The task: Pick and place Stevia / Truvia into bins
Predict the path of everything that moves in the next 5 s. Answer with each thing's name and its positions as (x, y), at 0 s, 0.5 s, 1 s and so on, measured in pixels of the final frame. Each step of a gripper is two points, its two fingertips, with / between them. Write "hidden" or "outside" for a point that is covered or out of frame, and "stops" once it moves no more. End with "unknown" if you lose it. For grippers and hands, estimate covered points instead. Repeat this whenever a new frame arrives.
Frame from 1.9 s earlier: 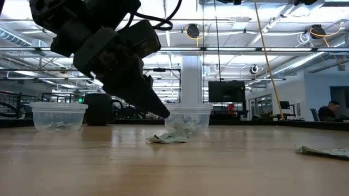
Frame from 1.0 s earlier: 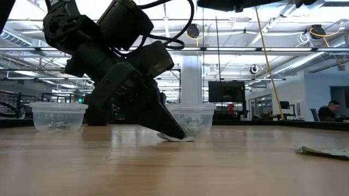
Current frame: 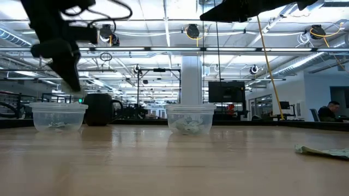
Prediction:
green sweetener packet: (73, 89) (61, 115) (61, 120) stops
robot's left gripper: (78, 88)/(78, 88) (69, 112)/(68, 113) (72, 111)/(71, 112) (70, 108)/(68, 110) (94, 76)/(94, 76) (96, 74)/(96, 75) (98, 74)/(98, 73) (104, 70)/(104, 70) (108, 68)/(109, 68) stops
robot's right gripper: (202, 17)/(201, 17) (202, 17)/(201, 17) (204, 13)/(203, 14) (241, 14)/(233, 19) (323, 63)/(300, 73) outside outside outside outside outside outside

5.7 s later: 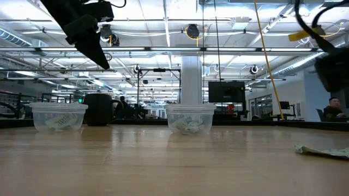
green sweetener packet: hidden (306, 136) (306, 135) (302, 134) (288, 131) (223, 82) (196, 92) (191, 114) (190, 122) stops
green sweetener packet: (324, 152) (324, 152) (324, 152) (324, 152) (324, 152) (324, 152) (324, 152) (324, 152) (324, 152) (324, 152) (291, 128)
robot's left gripper: (108, 68)/(109, 68) (111, 66)/(112, 65) (112, 65)/(113, 65) (112, 65)/(113, 65) (112, 65)/(113, 65) (112, 65)/(113, 65) (114, 64)/(115, 63) (114, 63)/(115, 63) stops
robot's right gripper: outside (307, 116)/(305, 117) (298, 120)/(289, 121) (313, 136)/(298, 134) (301, 137)/(295, 136) (220, 80)/(220, 80) (197, 96)/(197, 96) (200, 111)/(199, 110) (206, 70)/(204, 71) (310, 57)/(286, 64) (336, 150)/(297, 147)

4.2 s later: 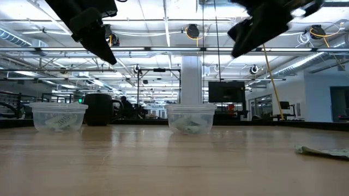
green sweetener packet: (324, 152) (324, 152) (269, 112) (215, 72) (159, 47) (109, 59) (81, 81) (72, 99) (68, 115) (68, 118) (68, 118)
robot's left gripper: (115, 63)/(116, 62) (116, 62)/(117, 62) (116, 62)/(116, 62) (115, 63)/(116, 62) (116, 62)/(116, 61) (90, 53)/(91, 58) (78, 48)/(82, 50) (78, 51)/(81, 54) (75, 56)/(78, 58) (45, 57)/(47, 58) (49, 44)/(50, 40)
robot's right gripper: (243, 53)/(235, 56) (332, 96)/(300, 100) (328, 170)/(291, 163) (249, 128)/(248, 128) (161, 26)/(161, 27) (117, 45)/(117, 45) (83, 76)/(83, 76) (80, 88)/(84, 87) (127, 43)/(127, 45) (227, 7)/(225, 14) (265, 27)/(260, 36)

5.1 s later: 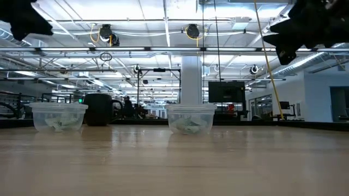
robot's left gripper: (53, 37)/(53, 32) (78, 4)/outside (88, 28)/(84, 22) (88, 34)/(84, 29) (88, 42)/(85, 37) (86, 60)/(83, 56) stops
robot's right gripper: (270, 26)/(265, 34) (289, 17)/(280, 26) (289, 19)/(280, 28) (289, 21)/(280, 29) (278, 37)/(273, 44) (277, 55)/(273, 60) (276, 45)/(271, 51) stops

